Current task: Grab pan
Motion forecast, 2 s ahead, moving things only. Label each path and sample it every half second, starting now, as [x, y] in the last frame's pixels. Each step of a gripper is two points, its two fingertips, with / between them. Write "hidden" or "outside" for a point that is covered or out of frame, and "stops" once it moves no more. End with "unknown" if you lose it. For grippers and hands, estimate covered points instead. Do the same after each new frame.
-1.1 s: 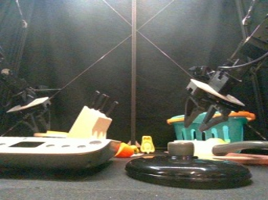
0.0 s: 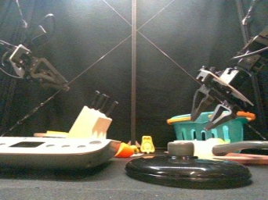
cream pan with gray handle: [211, 149] [211, 149] [211, 149] [210, 149] [205, 148]
left gripper: [67, 90]/[69, 87] [64, 93]/[66, 90] [62, 96]/[64, 93] [60, 98]/[63, 95] [60, 99]/[62, 96]
right gripper: [193, 121]/[206, 129] [197, 128]/[210, 133] [202, 135]/[214, 138] [204, 142]/[216, 144] [208, 142]/[211, 142]

